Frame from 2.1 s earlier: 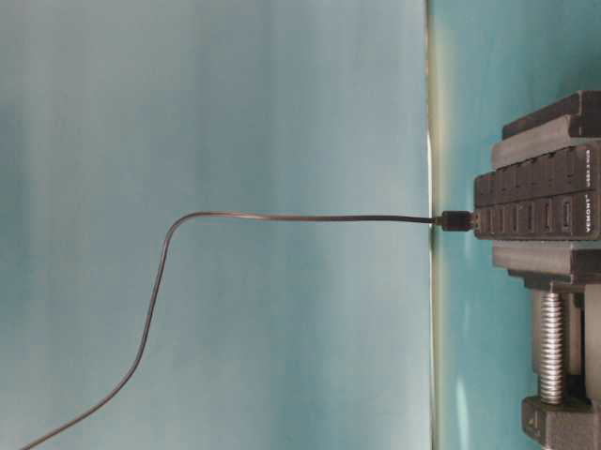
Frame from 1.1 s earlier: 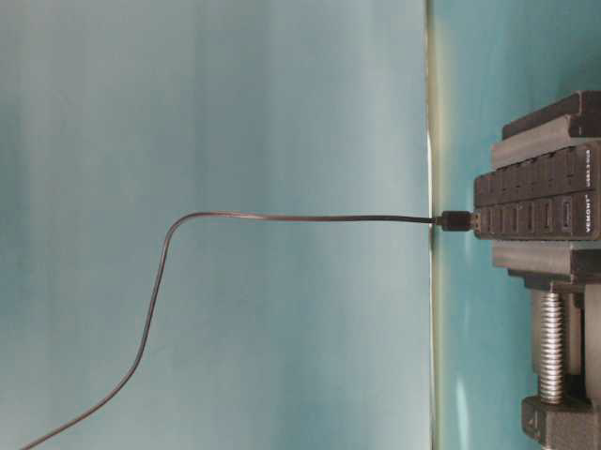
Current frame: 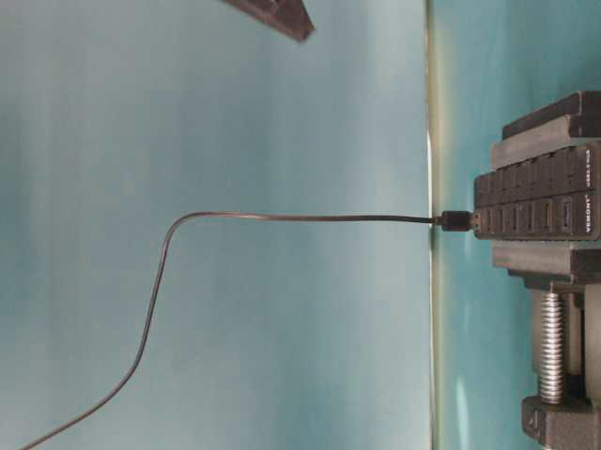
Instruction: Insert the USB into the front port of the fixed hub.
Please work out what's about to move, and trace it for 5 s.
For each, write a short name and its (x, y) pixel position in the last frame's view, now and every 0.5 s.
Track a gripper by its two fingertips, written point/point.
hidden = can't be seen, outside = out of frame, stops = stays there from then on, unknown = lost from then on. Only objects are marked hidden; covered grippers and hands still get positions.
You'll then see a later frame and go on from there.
black USB plug: (458, 221) (458, 221) (458, 221) (458, 221) (458, 221) (458, 221) (458, 221) (458, 221) (458, 221) (456, 221) (445, 224)
robot's right gripper: (304, 33)/(304, 33) (340, 109)/(340, 109) (375, 151)/(375, 151) (383, 170)/(383, 170) (388, 179)/(384, 178) (423, 197)/(388, 193) (452, 235)/(414, 225) (456, 241)/(419, 231) (446, 236)/(430, 232) (437, 233)/(432, 232) (427, 241)/(422, 240)

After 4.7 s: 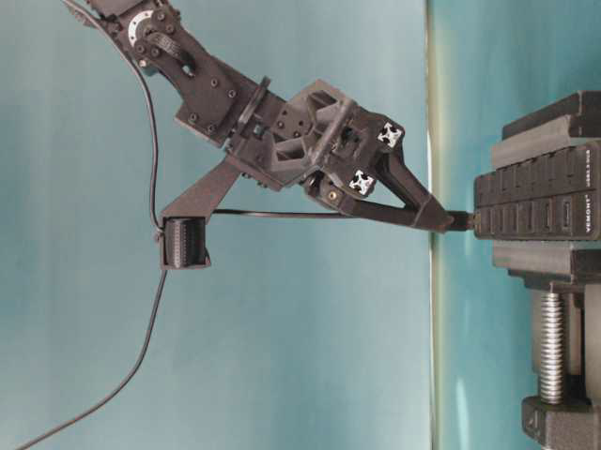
black USB plug: (454, 221) (440, 226) (406, 235) (421, 230) (441, 225) (477, 224) (507, 222) (528, 220) (534, 216) (535, 213) (539, 209)
robot's right gripper: (437, 234)/(432, 232) (415, 239)/(411, 238) (380, 247)/(376, 246) (383, 248)/(379, 247) (413, 234)/(408, 234) (446, 239)/(441, 239) (478, 238)/(472, 238) (501, 236)/(495, 236) (506, 234)/(500, 233) (510, 222)/(504, 222) (511, 215)/(504, 215)

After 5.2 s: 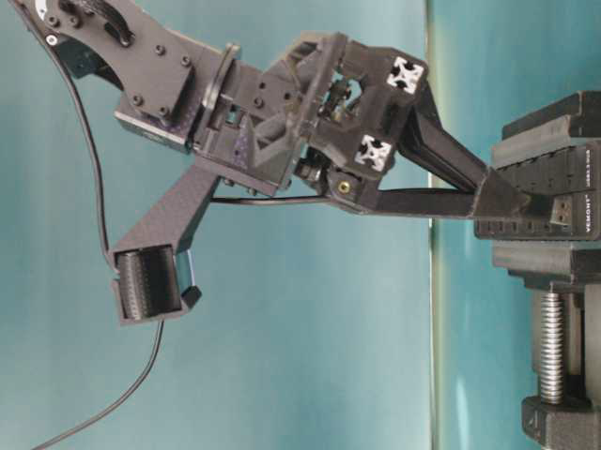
black USB plug: (541, 208) (545, 211) (545, 213) (547, 215) (551, 212) (552, 215) (552, 215) (552, 214) stops
robot's right gripper: (514, 218)/(507, 218) (520, 223)/(513, 223) (522, 224)/(516, 224) (532, 224)/(525, 224) (546, 214)/(539, 215) (549, 215)/(542, 215) (550, 216)/(542, 216) (554, 217)/(535, 217) (592, 204)/(533, 209) (583, 209)/(527, 212) (518, 201)/(474, 205)

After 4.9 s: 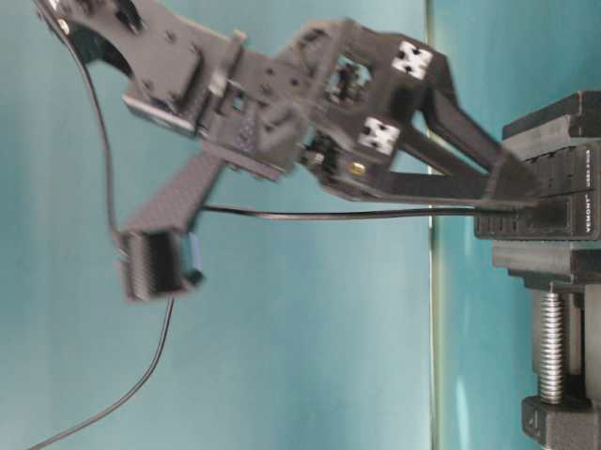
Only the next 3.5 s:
robot's right gripper: (531, 202)/(485, 206) (476, 181)/(440, 189) (422, 168)/(396, 178) (390, 144)/(375, 154) (401, 145)/(385, 155) (404, 148)/(388, 158) (408, 145)/(392, 155) (414, 141)/(396, 152)

